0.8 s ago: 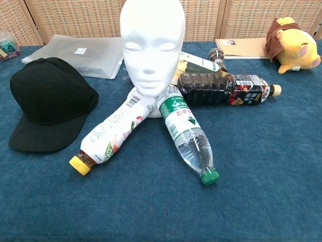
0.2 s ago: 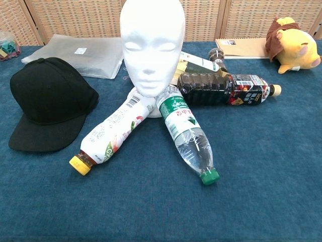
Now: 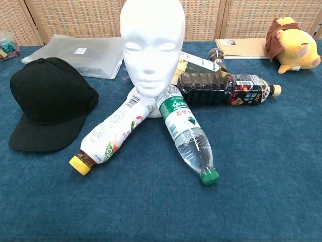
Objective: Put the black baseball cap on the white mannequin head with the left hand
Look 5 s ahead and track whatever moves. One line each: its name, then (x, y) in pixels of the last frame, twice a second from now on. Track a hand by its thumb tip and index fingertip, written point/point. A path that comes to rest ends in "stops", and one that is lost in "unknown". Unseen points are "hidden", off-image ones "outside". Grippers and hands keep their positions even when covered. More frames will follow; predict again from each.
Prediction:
black baseball cap: (52, 104) (52, 104) (52, 104) (52, 104) (52, 104) (52, 104) (52, 103) (55, 93) (66, 72) (73, 65) (67, 56)
left robot hand: outside outside outside (9, 149)/(0, 132) (19, 153)/(9, 138) (30, 156)/(19, 141) (38, 154)/(27, 141) (46, 140)/(34, 129) (52, 106)/(46, 94) (57, 90)/(56, 80) (48, 63)/(47, 52)

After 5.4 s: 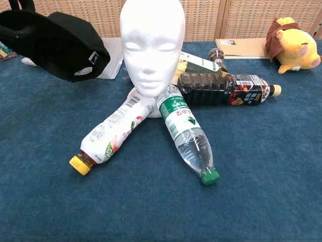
black baseball cap: (58, 44) (72, 6) hidden hidden (166, 1) (153, 5) (152, 9) (148, 7) stops
left robot hand: (34, 28)/(30, 15) outside outside outside outside (120, 12)/(123, 4) (115, 32)/(117, 17) (110, 17)/(105, 3) (108, 20)/(92, 0) (65, 40)/(43, 10) outside

